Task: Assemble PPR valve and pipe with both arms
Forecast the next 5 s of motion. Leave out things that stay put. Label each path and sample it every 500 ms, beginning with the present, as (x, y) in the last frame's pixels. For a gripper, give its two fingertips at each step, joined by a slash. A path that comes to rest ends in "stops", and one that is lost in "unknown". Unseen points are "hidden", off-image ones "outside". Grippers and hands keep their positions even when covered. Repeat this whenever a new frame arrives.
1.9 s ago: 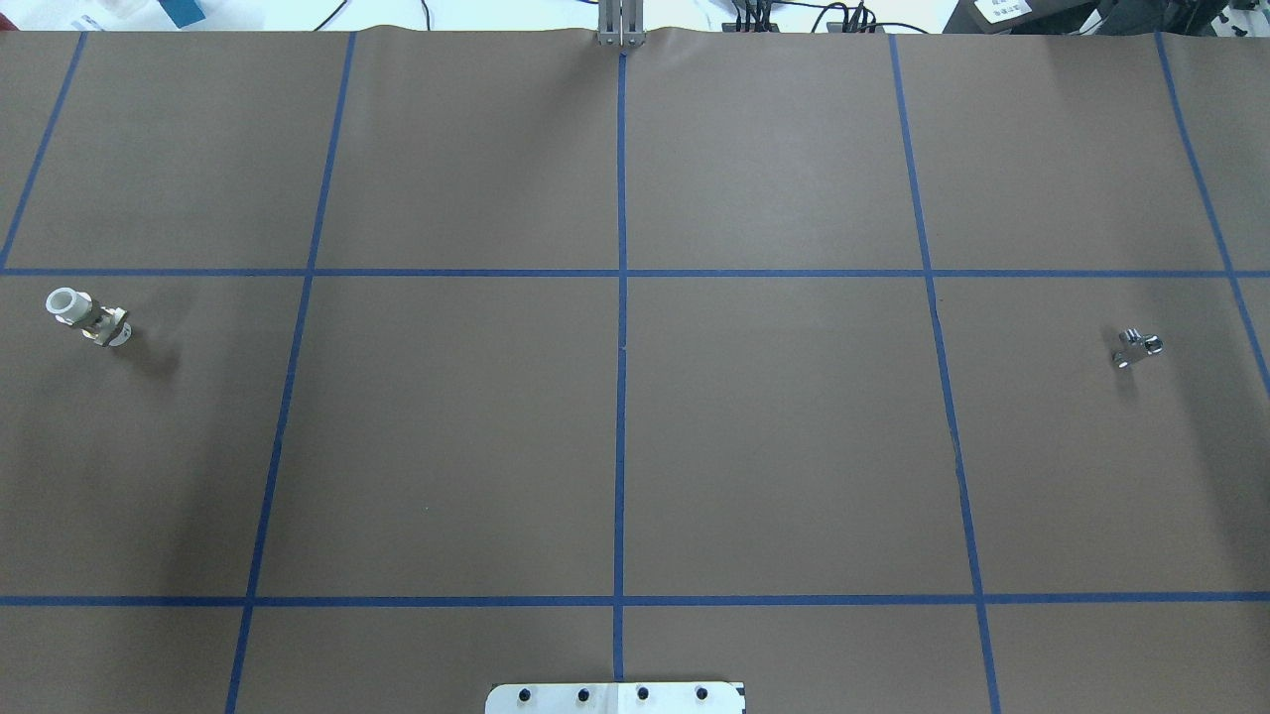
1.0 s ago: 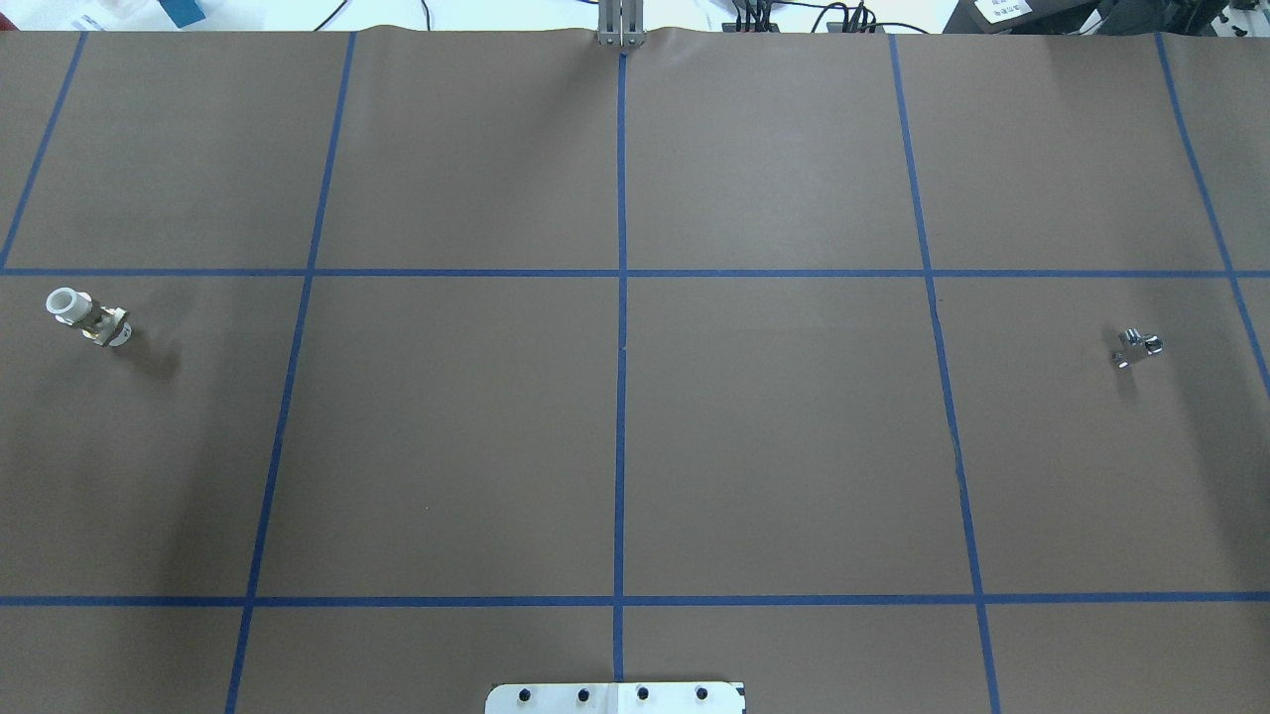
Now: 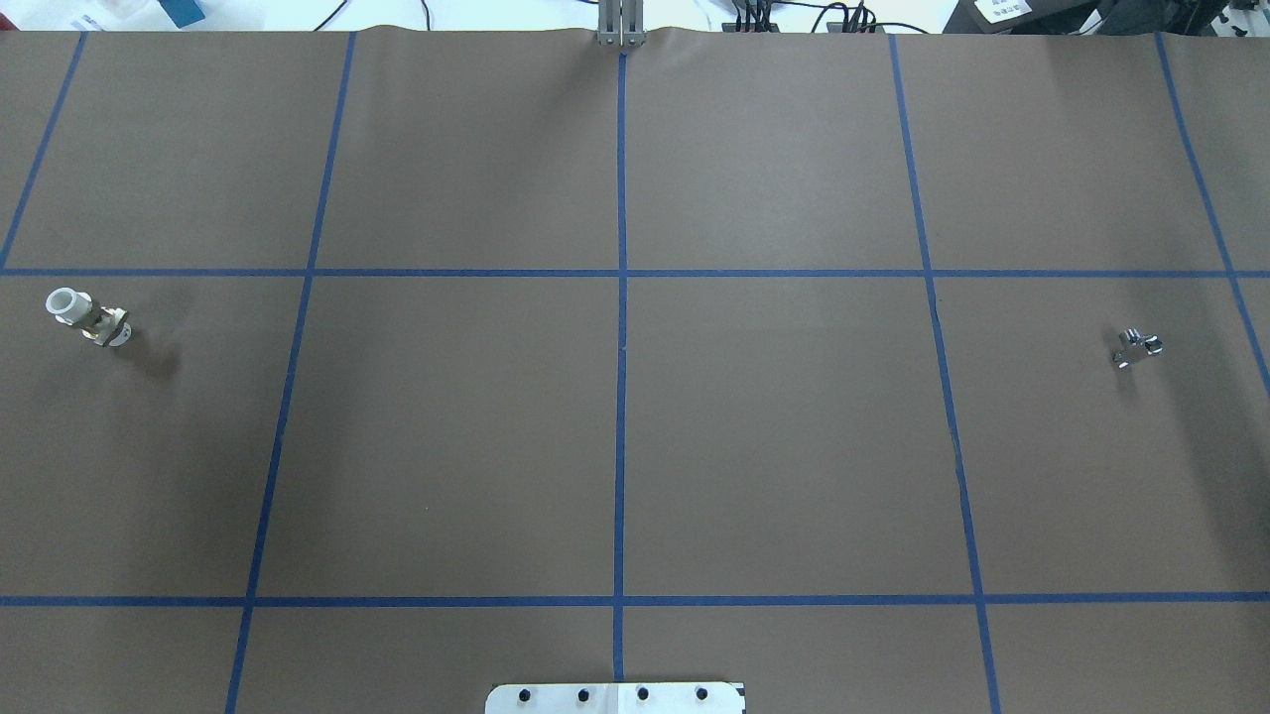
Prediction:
white PPR valve with handle: (89, 317) (89, 317) (89, 317) (89, 317) (89, 317) (104, 307) (225, 277) (423, 236) (545, 240) (610, 271) (624, 302)
robot's left gripper: outside outside/(50, 263) (20, 277)/(95, 285) (36, 292)/(109, 302) (44, 296)/(108, 305) (67, 298)/(102, 303) (148, 224)/(188, 228) (371, 182)/(413, 183) (544, 224)/(583, 226) (583, 266)/(619, 269) (598, 292)/(633, 296)

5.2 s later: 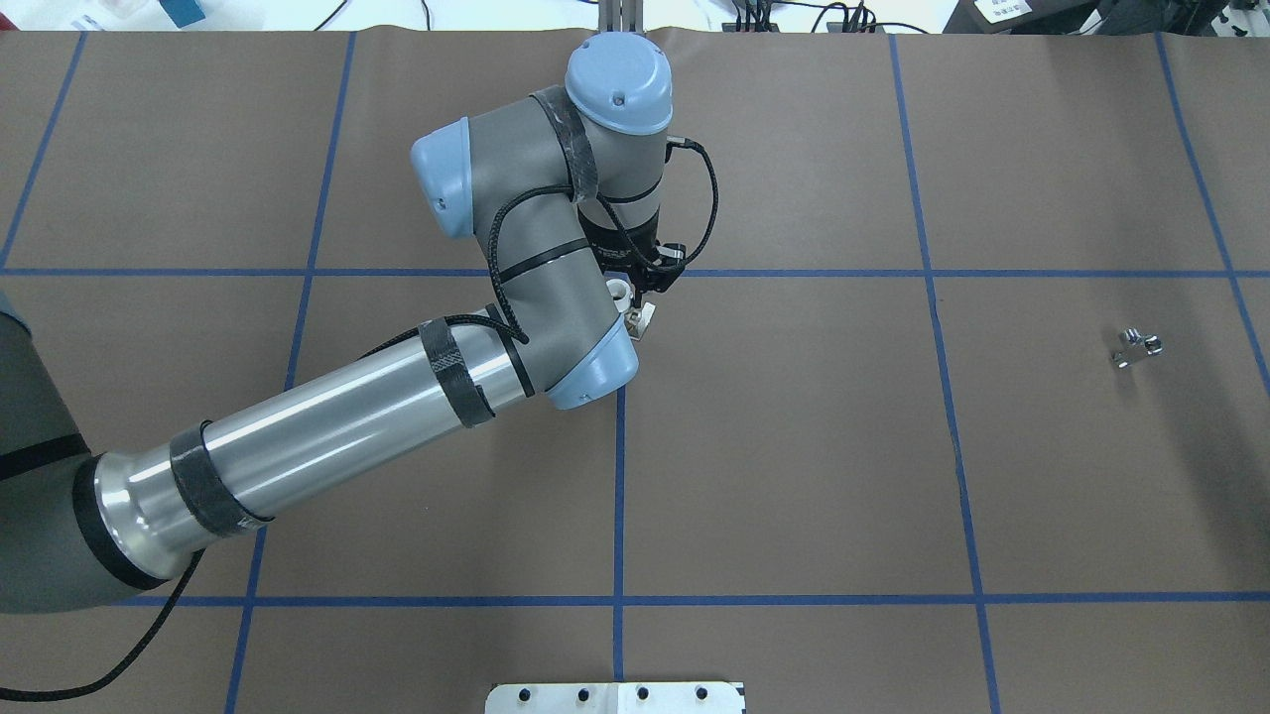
robot's left gripper: (598, 295)/(634, 299) (598, 302)/(634, 306) (595, 303)/(643, 309) (585, 292)/(658, 300) (542, 218)/(619, 222) (430, 179)/(508, 185) (405, 172)/(483, 178) stops
robot's right gripper: outside outside outside outside outside (1213, 269)/outside (1121, 298)/(1193, 287) (1104, 329)/(1173, 318) (1101, 352)/(1165, 337) (1104, 356)/(1155, 342) (1111, 355)/(1141, 347)

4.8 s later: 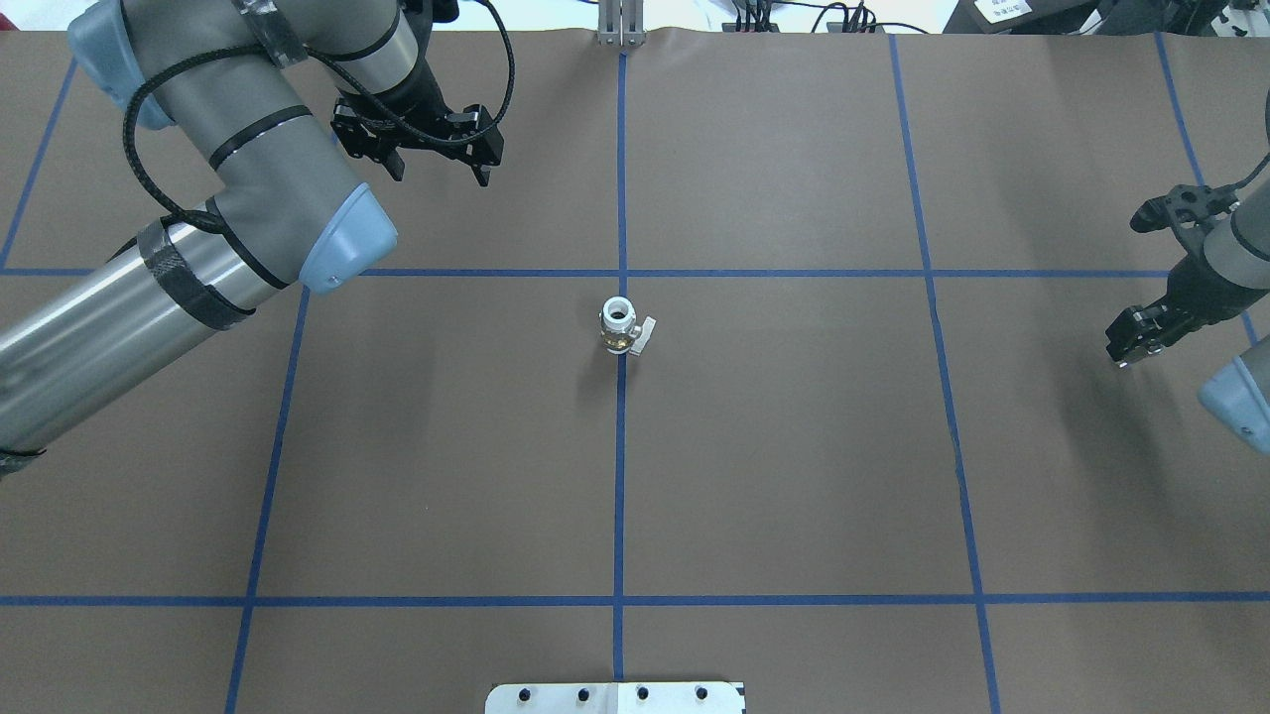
small chrome pipe fitting: (1137, 347) (1133, 346) (1104, 285) (993, 198) (832, 194) hidden hidden hidden hidden hidden hidden
robot's left gripper: (405, 173)/(483, 179) (405, 173)/(483, 179) (396, 173)/(473, 179) (260, 128)/(334, 147) (121, 112)/(189, 139) (112, 123)/(179, 149) stops
robot's right gripper: (1105, 356)/(1150, 343) (1114, 354)/(1136, 348) (1106, 307)/(1125, 304) (988, 191)/(1009, 188) (740, 212)/(765, 211) (597, 270)/(621, 268) (590, 287)/(614, 284) stops

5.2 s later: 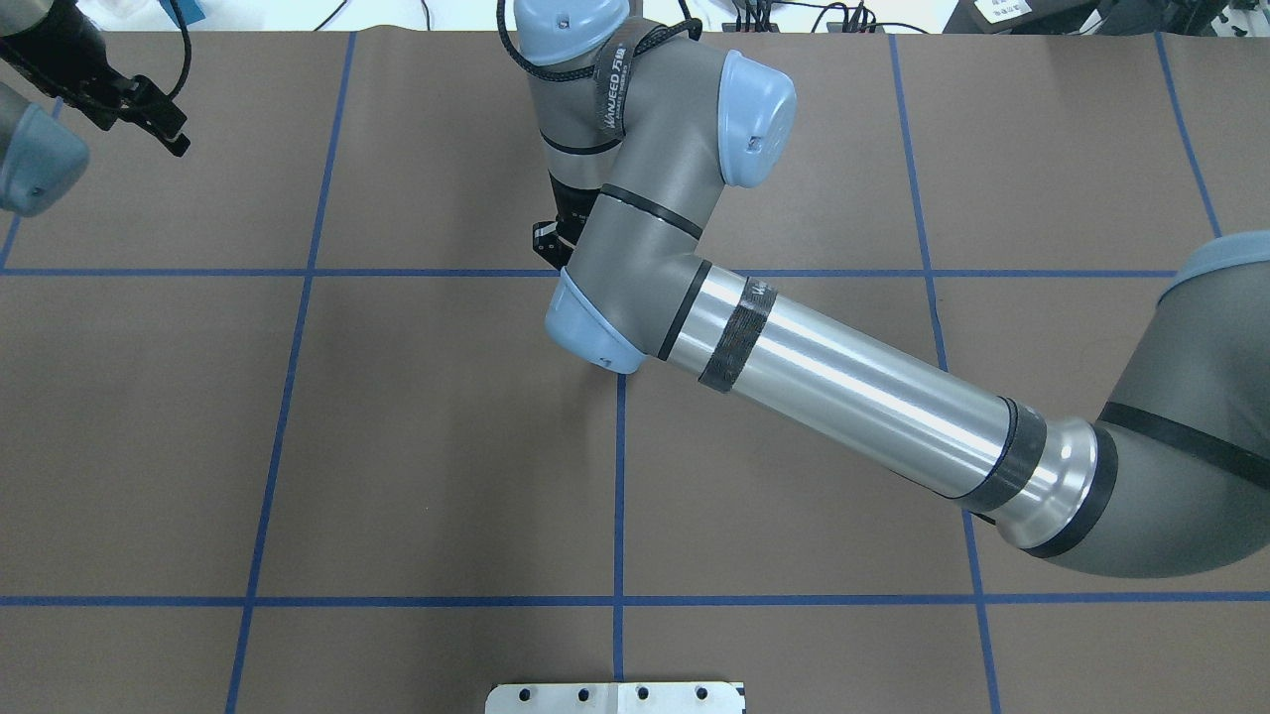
robot's left gripper: (115, 124)/(182, 149) (115, 123)/(183, 148) (115, 123)/(183, 148) (115, 123)/(183, 148) (116, 122)/(184, 147) (116, 123)/(183, 148) (115, 123)/(183, 148) (115, 123)/(183, 148) (115, 124)/(183, 149) (99, 116)/(166, 143) outside/(37, 169)
robot's right gripper: (597, 290)/(621, 287) (598, 293)/(621, 291) (599, 299)/(622, 296) (603, 302)/(626, 300) (608, 306)/(631, 303) (607, 305)/(630, 303) (606, 306)/(629, 303) (592, 308)/(642, 303) (579, 306)/(648, 300) (644, 233)/(727, 228) (948, 186)/(1031, 172)

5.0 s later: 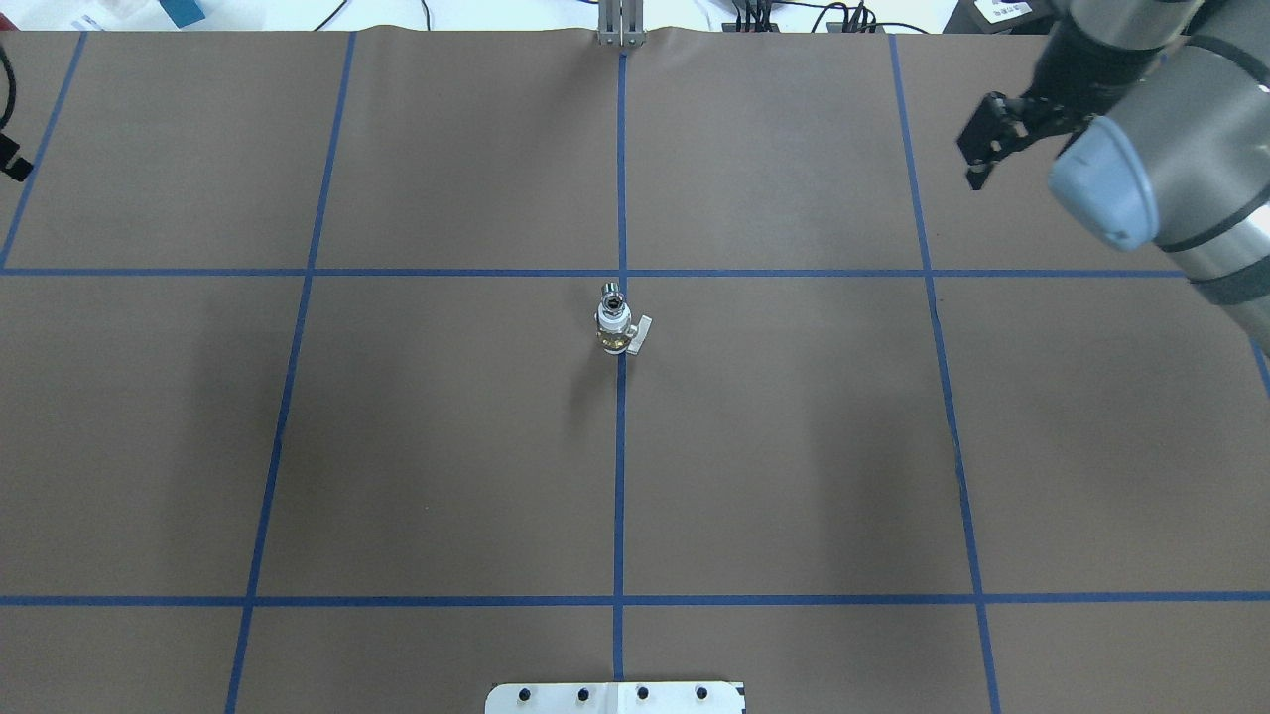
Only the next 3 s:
robot's left gripper: outside/(29, 171) outside outside outside outside outside outside
robot's right gripper: (962, 189)/(1044, 174) (1122, 215)/(1203, 200) (1249, 233)/outside outside outside outside outside

